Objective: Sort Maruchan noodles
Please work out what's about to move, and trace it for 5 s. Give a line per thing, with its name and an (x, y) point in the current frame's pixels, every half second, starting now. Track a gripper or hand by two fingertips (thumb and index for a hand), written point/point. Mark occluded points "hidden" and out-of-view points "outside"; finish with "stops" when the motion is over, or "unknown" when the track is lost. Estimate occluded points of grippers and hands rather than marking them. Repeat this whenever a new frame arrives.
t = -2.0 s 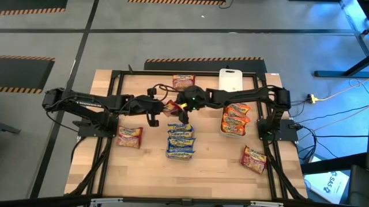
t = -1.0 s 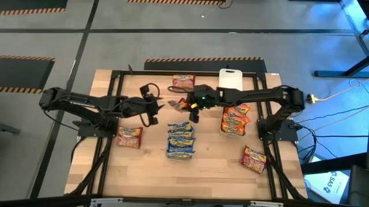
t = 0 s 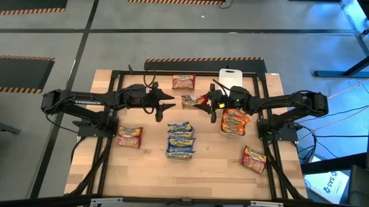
red Maruchan noodle packet: (194, 101) (190, 101) (187, 100) (187, 100) (186, 104) (184, 106) (182, 107) (182, 105) (199, 93) (224, 76) (230, 73)
robot's left gripper: (175, 98)/(176, 104) (186, 100)/(185, 110) (187, 103)/(187, 110) (187, 104)/(187, 108) (183, 107)/(183, 111) (183, 108)/(183, 112) (182, 109)/(182, 112) (181, 106)/(181, 111) (165, 106)/(165, 112) (166, 104)/(167, 109) (167, 103)/(168, 108)
robot's right gripper: (194, 105)/(194, 100) (192, 105)/(192, 100) (187, 104)/(187, 99) (187, 105)/(187, 98) (194, 109)/(195, 96) (185, 109)/(187, 96) (181, 113)/(183, 101) (183, 108)/(183, 105) (198, 98)/(199, 95) (223, 77)/(224, 75) (229, 76)/(229, 74)

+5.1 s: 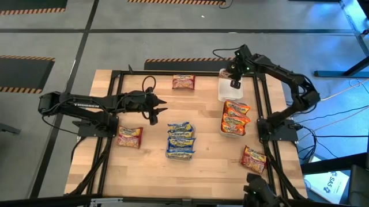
robot's left gripper: (167, 103)/(168, 108) (167, 103)/(168, 108) (167, 103)/(168, 108) (167, 103)/(168, 108) (168, 105)/(168, 110) (168, 106)/(169, 112) (169, 105)/(169, 111) (169, 105)/(169, 111) (170, 106)/(171, 111) (176, 121)/(176, 126) (175, 135)/(174, 140)
robot's right gripper: (228, 77)/(229, 75) (229, 77)/(229, 75) (230, 76)/(231, 73) (229, 81)/(230, 79) (229, 81)/(232, 76) (232, 75)/(236, 68) (233, 77)/(237, 70) (220, 93)/(224, 85) (208, 123)/(209, 113) (216, 148)/(217, 138) (230, 164)/(232, 157)

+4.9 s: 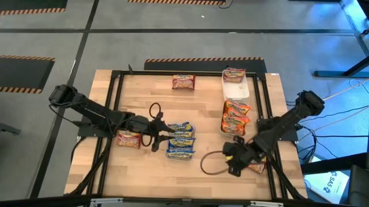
red Maruchan noodle packet: (254, 160) (250, 160) (247, 161) (225, 159) (220, 159) stops
robot's left gripper: (175, 132)/(175, 138) (171, 141)/(171, 146) (173, 141)/(173, 147) (185, 148)/(185, 154) (204, 151)/(203, 161) (214, 159)/(214, 169) (215, 159)/(215, 169) (215, 151)/(216, 161) (214, 144)/(216, 154) (215, 150)/(217, 158) (218, 156)/(220, 162)
robot's right gripper: (225, 162)/(227, 154) (250, 167)/(252, 163) (242, 169)/(244, 165) (221, 166)/(222, 162) (223, 170)/(223, 165) (228, 163)/(229, 158) (228, 170)/(228, 166) (226, 175)/(226, 170) (223, 172)/(223, 168) stops

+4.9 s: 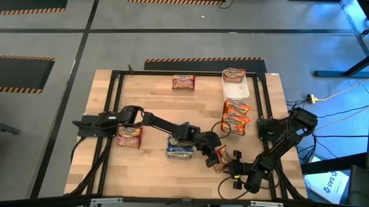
red Maruchan noodle packet: (221, 159) (220, 161) (219, 164) (216, 168) (216, 166) (218, 162) (217, 161) (216, 160) (216, 157) (212, 135) (216, 96)
robot's left gripper: (218, 155)/(220, 163) (219, 158)/(220, 162) (217, 159)/(217, 165) (214, 167)/(212, 172) (217, 159)/(216, 165) (216, 157)/(216, 162) (216, 157)/(216, 163) (209, 155)/(208, 163) (190, 156)/(189, 163) (173, 150)/(170, 158) (166, 141)/(164, 147)
robot's right gripper: (222, 171)/(222, 166) (222, 173)/(223, 169) (231, 184)/(230, 176) (229, 178)/(228, 166) (216, 172)/(216, 160) (216, 170)/(215, 159) (214, 164)/(214, 159) (214, 163)/(214, 160) (214, 161)/(214, 157) (211, 142)/(212, 138) (218, 99)/(219, 95)

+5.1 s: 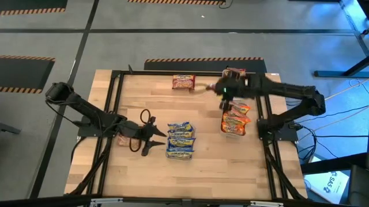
red Maruchan noodle packet: (217, 88) (232, 76) (234, 78) (235, 84) (235, 85) (235, 87) (235, 89) stops
human hand: outside outside (269, 206)/(272, 200) (262, 204)/(264, 194) (262, 200)/(263, 188) outside outside outside outside outside outside
robot's left gripper: (167, 137)/(166, 144) (170, 126)/(169, 133) (170, 123)/(170, 130) (170, 123)/(170, 130) (170, 126)/(169, 133) (170, 126)/(169, 132) (170, 121)/(170, 128) stops
robot's right gripper: (221, 92)/(222, 89) (235, 77)/(236, 74) (240, 82)/(240, 79) (238, 86)/(238, 84) (234, 84)/(234, 80) (237, 84)/(239, 76) (228, 86)/(231, 78) (231, 89)/(235, 81) (234, 92)/(240, 87) (235, 92)/(237, 90) (238, 88)/(238, 88)

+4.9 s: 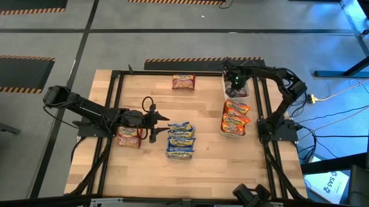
robot's right gripper: (237, 89)/(237, 89) (237, 87)/(237, 87) (235, 92)/(240, 88) (233, 95)/(241, 88) (232, 95)/(239, 89) (235, 91)/(236, 90) (237, 87)/(237, 87) (239, 86)/(239, 86) (234, 93)/(243, 88) (232, 98)/(241, 92) (236, 94)/(236, 93)

